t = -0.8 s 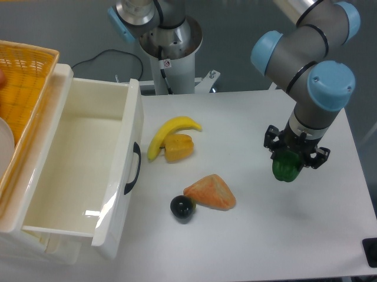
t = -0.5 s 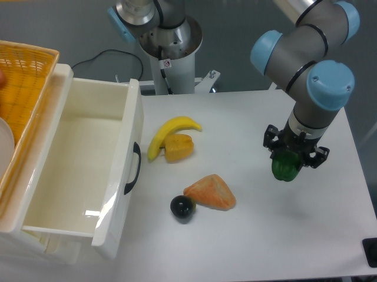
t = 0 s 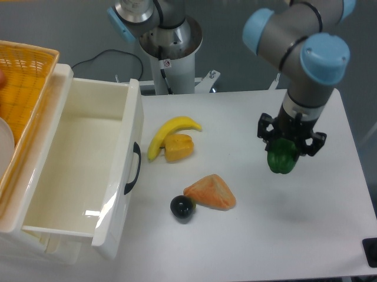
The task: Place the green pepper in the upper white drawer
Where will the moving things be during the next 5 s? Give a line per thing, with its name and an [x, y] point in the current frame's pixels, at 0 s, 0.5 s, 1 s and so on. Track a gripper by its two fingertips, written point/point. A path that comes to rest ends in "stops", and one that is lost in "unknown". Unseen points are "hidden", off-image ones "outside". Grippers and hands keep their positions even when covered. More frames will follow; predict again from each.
green bell pepper: [283, 156] [259, 147] [210, 130] [141, 123] [118, 130] [96, 136] [84, 141] [83, 146] [83, 150] [83, 152] [82, 154]
gripper: [290, 152]/[285, 150] [264, 146]/[258, 144] [217, 128]/[212, 127] [138, 123]/[133, 121] [100, 129]/[94, 126] [88, 137]/[83, 134] [89, 144]/[83, 141] [89, 147]/[82, 143] [91, 152]/[82, 147] [95, 156]/[78, 147] [97, 157]/[75, 146]

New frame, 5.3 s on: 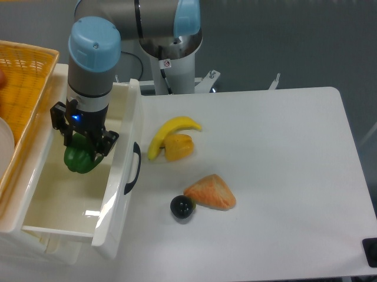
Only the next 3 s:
green bell pepper: [82, 154] [90, 171] [94, 179] stops
gripper: [98, 158]/[74, 145] [99, 159]/[73, 144] [101, 159]/[71, 142] [108, 152]/[74, 135] [166, 143]/[124, 131] [260, 139]/[220, 131] [298, 138]/[265, 123]

